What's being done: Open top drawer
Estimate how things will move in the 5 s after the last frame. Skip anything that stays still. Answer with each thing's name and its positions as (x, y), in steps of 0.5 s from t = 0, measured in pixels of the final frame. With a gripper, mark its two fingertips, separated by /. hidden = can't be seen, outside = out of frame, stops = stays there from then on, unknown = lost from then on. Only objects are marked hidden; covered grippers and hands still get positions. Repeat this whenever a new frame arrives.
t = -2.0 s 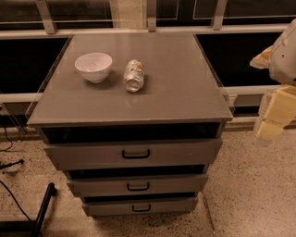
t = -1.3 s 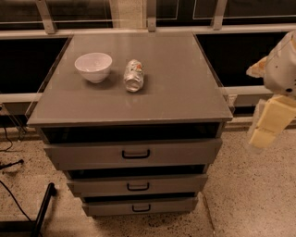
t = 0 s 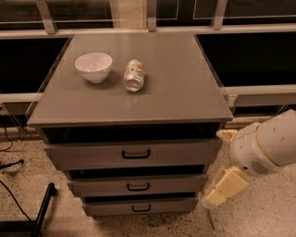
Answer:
robot gripper with yellow fingers: (217, 133)/(204, 205) (207, 136)/(198, 206) (201, 137)/(195, 208) (195, 137)/(192, 209) (185, 137)/(185, 207) (175, 137)/(179, 205) (169, 133)/(173, 199) (167, 131)/(171, 194) (164, 129)/(168, 190) (162, 130)/(167, 189) (162, 132)/(168, 190)

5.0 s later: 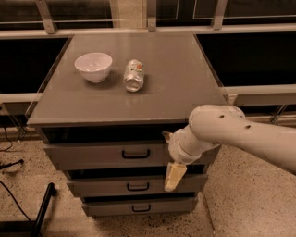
grey drawer with black handle: (133, 148) (133, 148) (133, 149) (133, 151) (133, 152) (133, 155) (133, 157) stops
robot gripper with yellow fingers: (162, 132)/(168, 190) (165, 134)/(171, 191) (168, 136)/(174, 193) (170, 139)/(177, 197) (171, 143)/(179, 202) (171, 148)/(182, 207) (172, 152)/(185, 212) (175, 156)/(192, 217) (179, 161)/(199, 221) (181, 161)/(201, 222) (181, 153)/(198, 216)

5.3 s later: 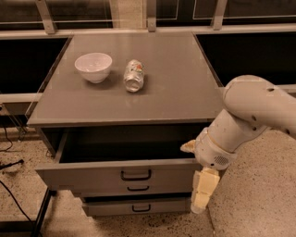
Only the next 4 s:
grey drawer with black handle: (133, 159) (133, 159) (133, 159) (133, 159) (133, 159) (132, 161) (133, 162) (133, 166) (132, 169)
robot gripper with yellow fingers: (181, 148)/(196, 212) (177, 145)/(191, 206) (173, 146)/(186, 204) (171, 151)/(185, 207) (170, 153)/(184, 211) (174, 158)/(189, 216) (177, 161)/(195, 221) (179, 168)/(199, 227) (180, 175)/(203, 232)

